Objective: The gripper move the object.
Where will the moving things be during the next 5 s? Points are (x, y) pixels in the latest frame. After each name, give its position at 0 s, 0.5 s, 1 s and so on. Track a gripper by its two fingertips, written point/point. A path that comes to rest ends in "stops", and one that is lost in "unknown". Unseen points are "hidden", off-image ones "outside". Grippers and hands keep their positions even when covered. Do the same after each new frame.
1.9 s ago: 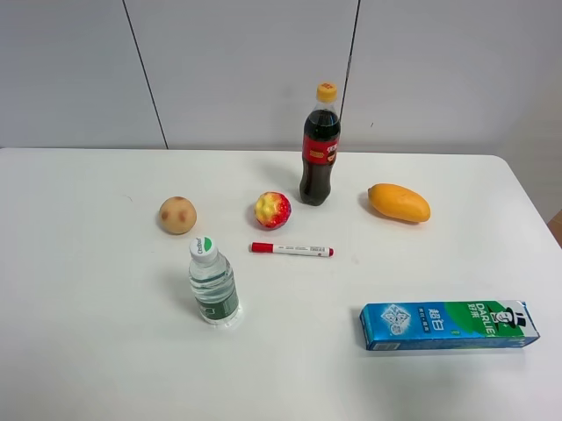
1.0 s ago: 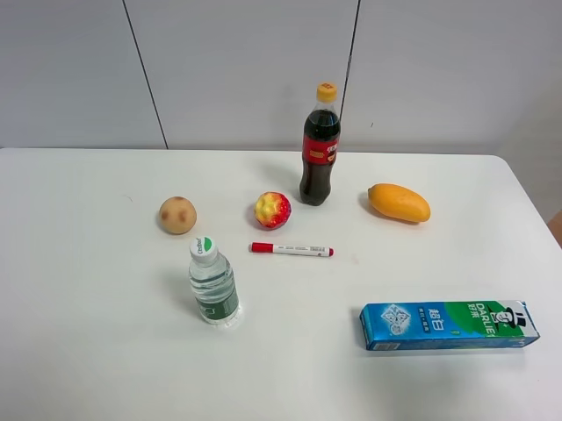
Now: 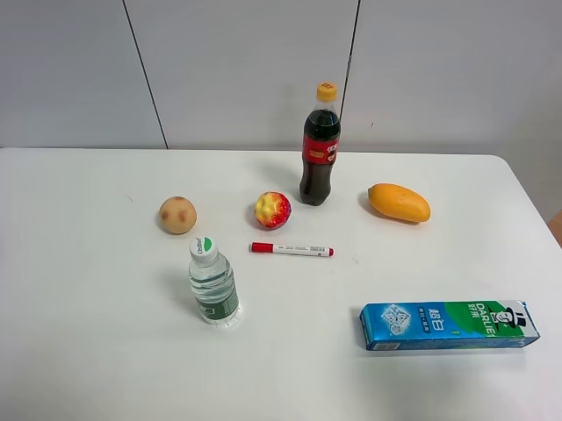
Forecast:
multicolored speckled ball: (272, 210) (272, 210) (272, 210) (272, 210) (272, 210) (272, 210) (272, 210) (272, 210) (272, 210) (272, 210) (236, 178)
black robot gripper: outside outside (211, 167)/(183, 162) (258, 177)/(219, 163) (282, 189)/(239, 171) (286, 201)/(247, 184) (291, 214)/(254, 197) (290, 218)/(254, 201) (288, 226)/(256, 205) (286, 221)/(260, 204) (253, 189)/(223, 173)

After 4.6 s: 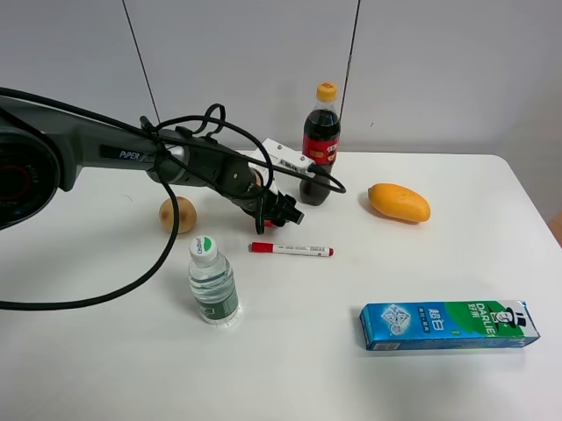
multicolored speckled ball: (273, 209) (221, 167) (170, 124) (105, 181) (111, 269) (114, 302) (103, 312) (101, 316) (94, 344) (83, 380) (74, 390)
black robot gripper: (286, 219)/(261, 203) (240, 177)/(208, 161) (194, 135)/(156, 118) (125, 199)/(91, 171) (118, 293)/(103, 254) (120, 324)/(107, 287) (113, 330)/(100, 297) (113, 333)/(98, 298) (116, 334)/(98, 297) (121, 335)/(99, 295) (123, 332)/(100, 291)

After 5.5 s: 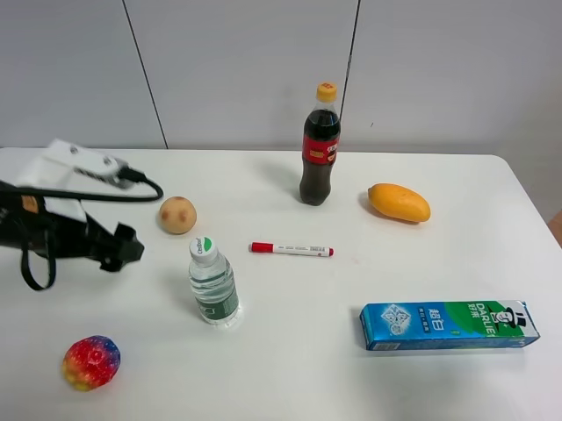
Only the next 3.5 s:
multicolored speckled ball: (91, 363) (107, 336) (110, 324) stops
black robot gripper: (113, 267)/(95, 232) (31, 140)/(4, 125) outside outside outside outside outside outside

